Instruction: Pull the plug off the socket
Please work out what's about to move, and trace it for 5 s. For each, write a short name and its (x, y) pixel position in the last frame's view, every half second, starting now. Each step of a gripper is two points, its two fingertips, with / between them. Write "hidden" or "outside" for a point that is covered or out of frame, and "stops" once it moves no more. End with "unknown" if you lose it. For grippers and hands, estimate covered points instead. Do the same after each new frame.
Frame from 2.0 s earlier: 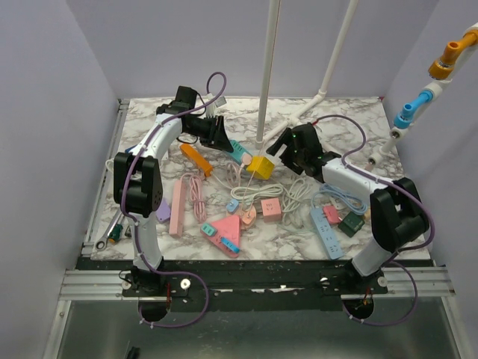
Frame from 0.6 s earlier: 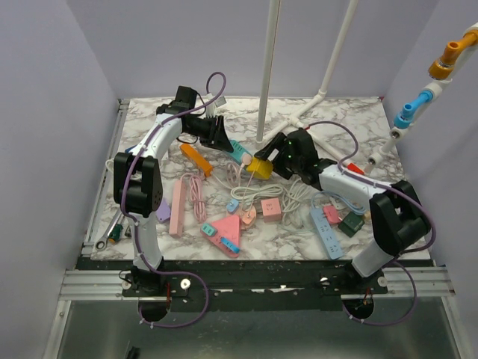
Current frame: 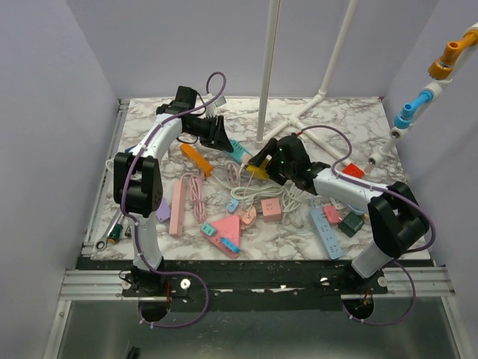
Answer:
yellow cube adapter: (260, 168) (262, 168) (264, 167) (290, 165) (314, 159) (308, 157) (301, 156) stops
robot's right gripper: (251, 161)/(267, 174) (254, 161)/(266, 172) (261, 164)/(273, 174) (285, 160)/(297, 171) (313, 151)/(323, 164) (310, 154)/(325, 170) (290, 151)/(311, 165) (246, 164)/(269, 170) (227, 163)/(245, 166) (228, 165)/(236, 167) (233, 168)/(236, 169)

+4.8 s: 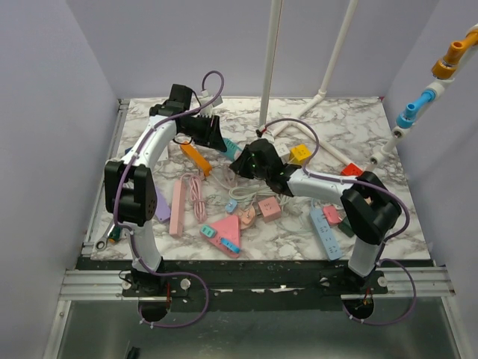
teal power strip: (236, 153) (234, 153) (233, 151) (231, 148) (225, 150) stops
pink corded plug: (240, 156) (248, 159) (252, 162) hidden hidden (236, 159) stops
robot's left gripper: (221, 148)/(226, 149) (216, 147)/(222, 149) (217, 146)/(223, 148) (221, 141)/(227, 143) (214, 134)/(231, 140) (189, 131)/(206, 137) (182, 149)/(200, 157) (179, 165)/(197, 174) (181, 176)/(198, 186) (197, 192)/(212, 204) (196, 191)/(210, 206)
robot's right gripper: (231, 167)/(234, 168) (241, 171)/(244, 172) (242, 171)/(245, 172) (218, 173)/(221, 173) (213, 166)/(234, 166) (235, 150)/(260, 149) (265, 215)/(291, 213) (268, 212)/(294, 212) (286, 188)/(312, 192) (244, 209)/(270, 208) (236, 217)/(260, 215)

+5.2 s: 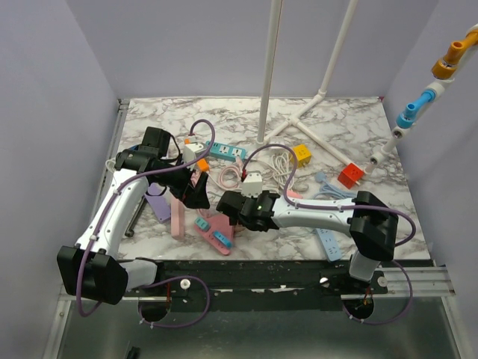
pink corded plug: (239, 159) (239, 159) (239, 159) (234, 161) (225, 163) hidden hidden hidden hidden hidden hidden
pink triangular socket: (217, 230) (229, 232) (229, 232) (232, 230) (235, 227) (244, 228) (252, 230) stops
small teal plug: (202, 224) (214, 230) (214, 230) (215, 230) (218, 232) (228, 237) (239, 243) (244, 243) stops
oblong blue plug: (222, 239) (237, 240) (238, 240) (241, 237) (246, 231) (257, 232) (266, 233) (269, 230) stops
robot's left gripper: (196, 191)/(210, 206) (195, 191)/(209, 206) (194, 191)/(209, 206) (193, 192)/(207, 207) (194, 191)/(209, 206) (204, 186)/(217, 198) (213, 178)/(224, 189) (224, 172)/(232, 182) (232, 184)/(236, 193) (233, 191)/(234, 193) (232, 195)/(233, 196)
robot's right gripper: (237, 215)/(258, 214) (252, 202)/(274, 204) (244, 203)/(268, 206) (246, 209)/(259, 210) (245, 200)/(255, 200) (248, 192)/(257, 189) (246, 195)/(254, 191) (243, 193)/(251, 188) (239, 190)/(247, 185) (240, 193)/(247, 188) (239, 200)/(245, 195)

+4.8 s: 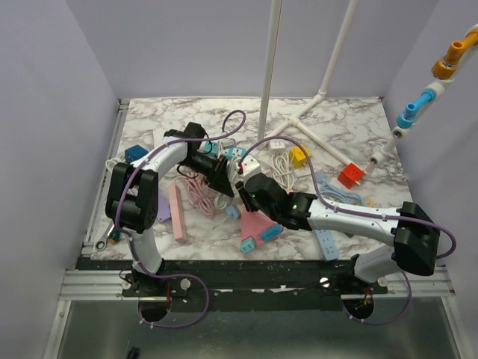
robot's right gripper: (240, 195)/(247, 190) (222, 198)/(243, 184) (235, 200)/(258, 186) (239, 203)/(255, 193) (241, 202)/(253, 195) (243, 200)/(251, 196) (246, 201)/(253, 197) (241, 202)/(249, 198) (234, 204)/(258, 194) (253, 206)/(272, 200) (246, 226)/(259, 221)

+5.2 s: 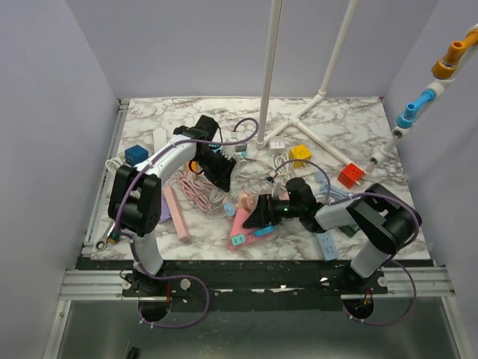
pink triangular socket: (247, 230) (241, 230) (238, 227) (237, 217) (240, 210) (242, 188) (244, 176) (245, 173) (243, 171) (239, 170) (250, 171)
small teal plug: (238, 240) (226, 240) (223, 235) (222, 228) (223, 222) (223, 201) (225, 189) hidden hidden hidden hidden
oblong blue plug: (263, 231) (252, 237) (251, 232) (252, 227) (253, 221) (252, 201) (252, 192) (252, 189) (250, 187) (247, 186) (254, 186)
robot's left gripper: (226, 187)/(229, 190) (227, 187)/(229, 189) (227, 187)/(229, 190) (225, 184)/(233, 193) (205, 136)/(220, 157) (202, 174)/(208, 207) (222, 180)/(221, 214) (230, 175)/(230, 199) (231, 179)/(231, 188) (221, 179)/(222, 188) (213, 178)/(215, 187)
robot's right gripper: (243, 226)/(252, 223) (248, 227)/(250, 227) (246, 226)/(248, 227) (246, 221)/(247, 220) (248, 209)/(251, 208) (248, 182)/(252, 180) (250, 178)/(255, 175) (250, 175)/(256, 173) (251, 173)/(256, 171) (247, 172)/(252, 169) (243, 170)/(248, 167)

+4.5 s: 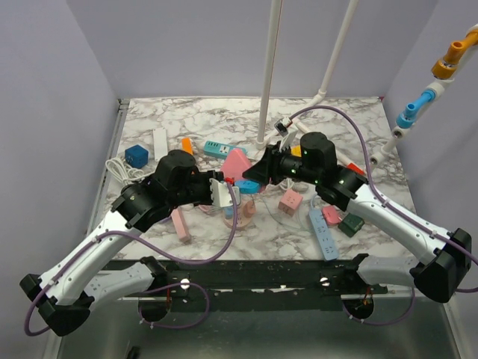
pink triangular socket: (239, 170) (250, 171) (261, 173) (265, 170) (268, 165) (257, 165) (242, 167) (238, 165) (235, 166) (251, 174) (278, 174)
small teal plug: hidden hidden (203, 182) (202, 197) (200, 217) (201, 222) stops
oblong blue plug: (247, 186) (254, 186) (260, 186) (263, 182) (265, 178) (257, 179) hidden (245, 178) (241, 181) (229, 181) hidden
robot's left gripper: (221, 179)/(222, 188) (213, 178)/(215, 187) (205, 177)/(208, 186) (189, 187)/(191, 194) (186, 192)/(192, 217) (215, 148)/(220, 182) (241, 165)/(240, 198) (240, 176)/(240, 181) (237, 179)/(237, 184) (224, 176)/(225, 182) (196, 179)/(197, 183)
robot's right gripper: (247, 172)/(253, 169) (243, 170)/(248, 167) (267, 174)/(275, 172) (271, 169)/(279, 167) (272, 164)/(281, 163) (260, 168)/(268, 166) (245, 169)/(253, 167) (241, 167)/(249, 165) (241, 168)/(249, 166) (255, 177)/(264, 174) (283, 163)/(291, 163)

